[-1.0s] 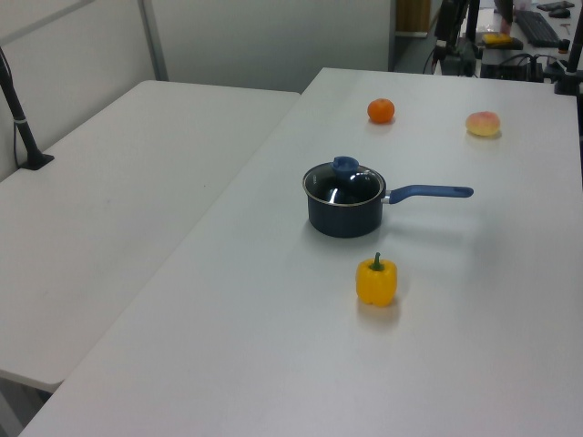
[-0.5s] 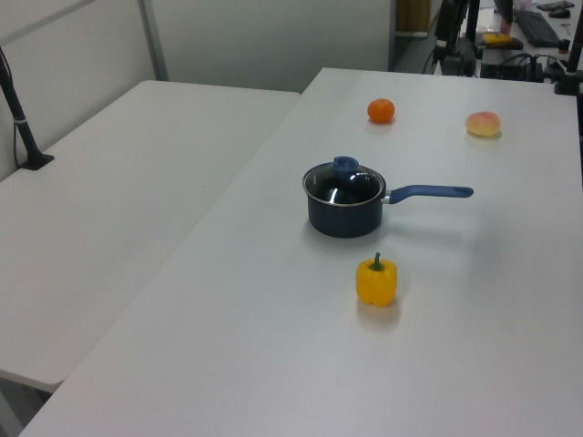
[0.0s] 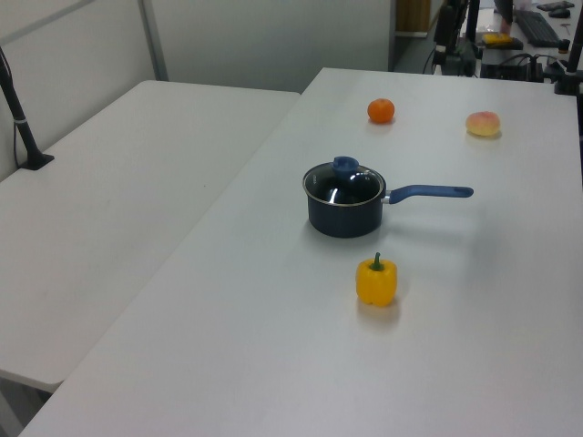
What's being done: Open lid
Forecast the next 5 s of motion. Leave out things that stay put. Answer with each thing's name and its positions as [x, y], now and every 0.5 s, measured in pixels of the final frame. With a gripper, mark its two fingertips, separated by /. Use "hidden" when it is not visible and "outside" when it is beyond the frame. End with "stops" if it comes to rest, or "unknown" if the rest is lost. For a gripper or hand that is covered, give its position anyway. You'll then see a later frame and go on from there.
glass pot lid with blue knob: [344, 182] [344, 182] [344, 182] [344, 182] [344, 182] [344, 182] [343, 182] [351, 168] [387, 127] [455, 110] [506, 150]
gripper: [448, 50]/[438, 64] [420, 74]/[410, 89] [370, 114]/[356, 130] [351, 140]/[337, 158] [347, 148]/[333, 167] [349, 156]/[338, 175] [348, 164]/[340, 178] [348, 151]/[340, 165] [388, 104]/[382, 118] [454, 87]/[455, 100] [507, 125]/[512, 138]

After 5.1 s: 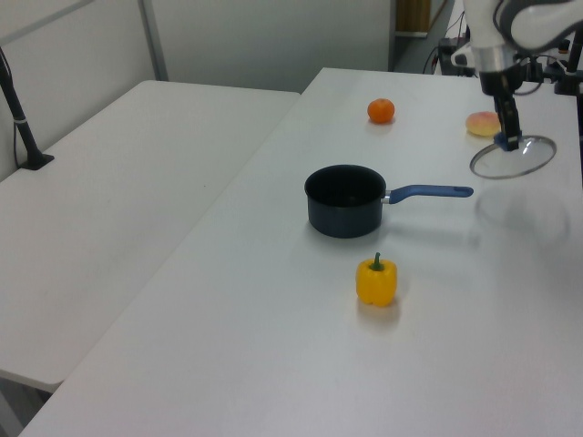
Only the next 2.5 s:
glass pot lid with blue knob: [513, 156] [485, 190] [468, 201] stops
gripper: [508, 135]/[513, 148] [479, 170]/[480, 186] [471, 180]/[471, 198] [472, 165]/[471, 189] [462, 98]/[456, 119] [466, 55]/[455, 67]

